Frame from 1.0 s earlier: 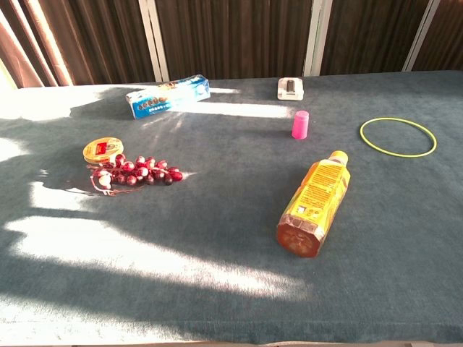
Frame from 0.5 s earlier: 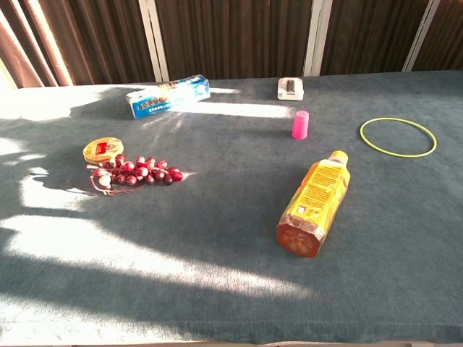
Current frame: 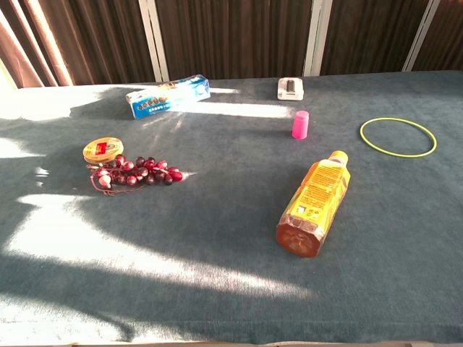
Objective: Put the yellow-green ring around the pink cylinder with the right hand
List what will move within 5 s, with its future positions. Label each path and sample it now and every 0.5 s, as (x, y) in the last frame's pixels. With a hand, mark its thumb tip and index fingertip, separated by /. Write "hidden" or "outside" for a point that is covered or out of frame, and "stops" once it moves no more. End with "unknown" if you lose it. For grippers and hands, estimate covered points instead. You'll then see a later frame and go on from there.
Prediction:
yellow-green ring: (398, 137) (398, 137) (398, 137) (398, 137) (398, 137) (398, 137) (398, 137) (398, 137) (414, 125) (406, 111) (351, 101)
right robot hand: outside outside (459, 140)/(446, 127) (446, 150)/(433, 134) (437, 157)/(427, 141) (430, 160)/(422, 145) (423, 159)/(418, 145) (420, 157)/(416, 150) (421, 154)/(420, 149) (406, 144)/(406, 140) (363, 128)/(362, 124)

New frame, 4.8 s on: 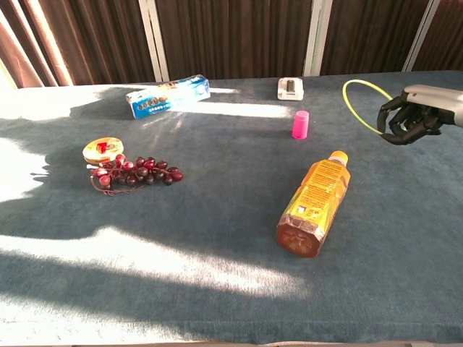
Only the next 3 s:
yellow-green ring: (372, 108) (319, 91) (302, 109) (304, 111) (312, 121) (318, 132) (318, 132)
right robot hand: (382, 135)/(381, 132) (334, 117)/(334, 114) (316, 132)/(315, 128) (309, 143)/(310, 138) (310, 142)/(307, 131) (331, 136)/(321, 112) (404, 118)/(383, 64)

